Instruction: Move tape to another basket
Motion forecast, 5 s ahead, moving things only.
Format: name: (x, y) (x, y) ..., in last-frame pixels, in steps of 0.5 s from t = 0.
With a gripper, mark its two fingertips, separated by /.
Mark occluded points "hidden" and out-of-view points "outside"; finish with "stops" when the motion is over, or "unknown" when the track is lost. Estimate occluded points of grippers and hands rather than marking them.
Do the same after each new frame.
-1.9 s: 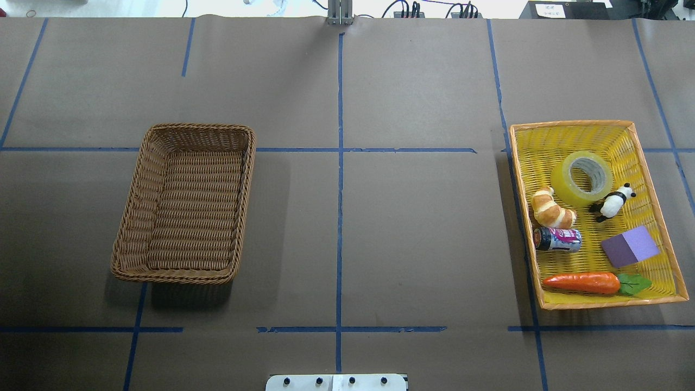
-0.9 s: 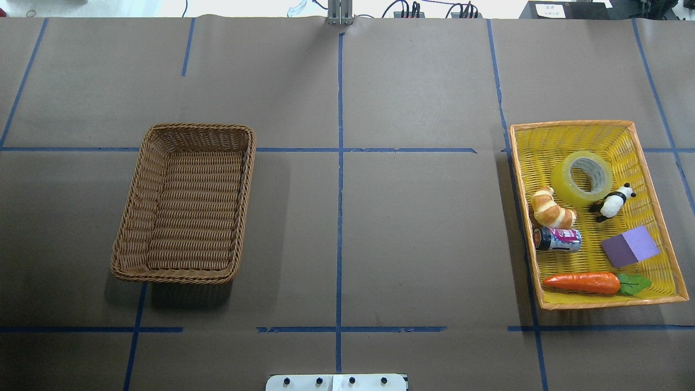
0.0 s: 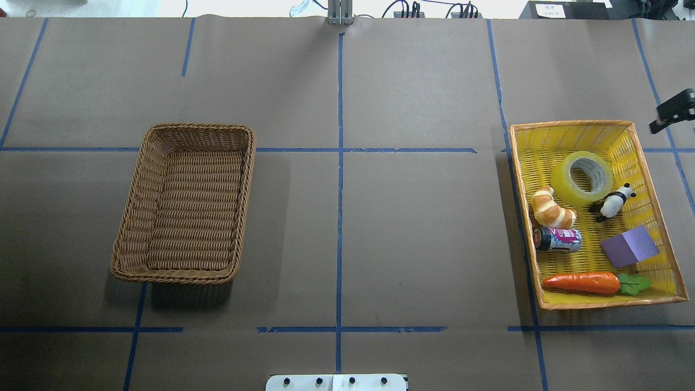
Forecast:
yellow tape roll: (582, 178) (582, 178) (582, 178) (581, 178) (581, 177) (581, 173) (587, 148) (575, 128) (533, 119) (487, 128) (455, 138)
robot's left gripper: outside outside outside outside outside outside outside outside outside (27, 127)/(66, 118) (127, 139)/(159, 116)
robot's right gripper: (652, 131)/(693, 134) (604, 149)/(643, 145) (589, 165)/(626, 159) (582, 174)/(618, 168) (582, 176)/(615, 170) (591, 174)/(601, 172) (598, 153)/(607, 152) (595, 126)/(603, 126) (543, 126)/(551, 128) (499, 136)/(507, 139) (459, 148)/(465, 153)

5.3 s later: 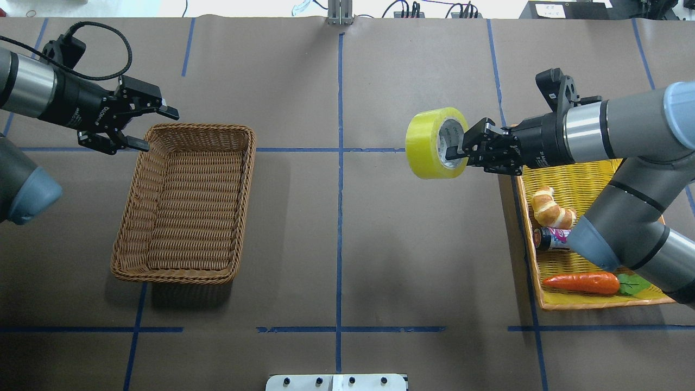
yellow tape roll: (437, 143) (434, 146) (419, 158) (399, 182) (375, 223) (359, 252) (350, 265) (346, 268) (335, 270) (333, 269) (338, 263)
robot's left gripper: (150, 146)/(177, 117) (169, 159)/(188, 121) (195, 167)/(204, 123) (240, 189)/(246, 143) (282, 212)/(290, 165) (307, 229)/(313, 182) (325, 246)/(331, 198) (335, 255)/(340, 206) (342, 258)/(347, 209) (343, 257)/(348, 211) (350, 243)/(352, 229)
robot's right gripper: (447, 155)/(453, 161) (442, 160)/(447, 166) (428, 169)/(432, 175) (401, 193)/(404, 200) (376, 235)/(378, 241) (358, 267)/(361, 273) (353, 275)/(355, 280) (350, 278)/(353, 283) (339, 280)/(342, 286) (337, 280)/(340, 286) (337, 274)/(344, 288)

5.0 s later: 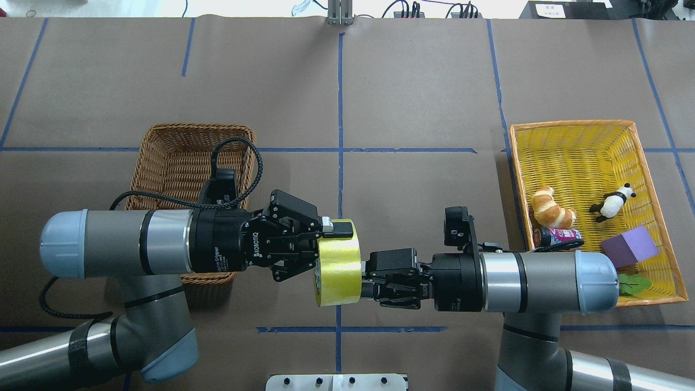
yellow tape roll: (338, 263) (333, 260) (302, 240) (260, 203) (231, 178) (201, 152) (183, 159) (171, 183) (177, 196) (184, 208) (188, 217)
robot's left gripper: (350, 243)/(352, 229) (350, 242)/(352, 231) (317, 220)/(318, 209) (276, 186)/(279, 175) (253, 167)/(260, 160) (225, 145)/(232, 141) (209, 153)/(217, 151) (193, 188)/(203, 188) (189, 212)/(199, 213) (191, 214)/(201, 215) (161, 184)/(204, 188)
robot's right gripper: (337, 274)/(344, 288) (343, 267)/(354, 292) (351, 254)/(362, 278) (390, 188)/(408, 210) (433, 138)/(461, 148) (474, 117)/(509, 118) (529, 119)/(574, 109) (588, 115)/(636, 100) (658, 115)/outside outside outside

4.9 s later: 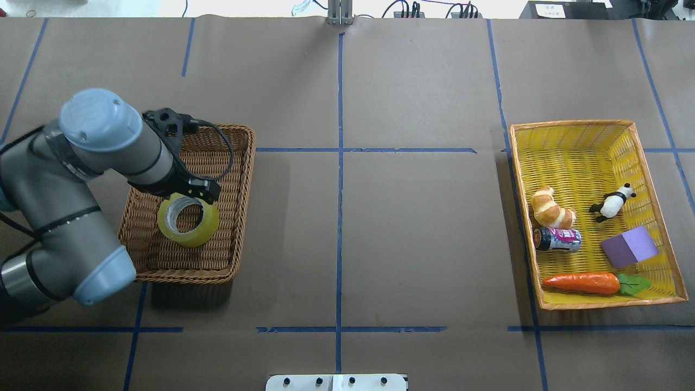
robot's left gripper: (174, 197)/(208, 201) (121, 146)/(165, 152) (29, 126)/(75, 134) outside outside outside stops

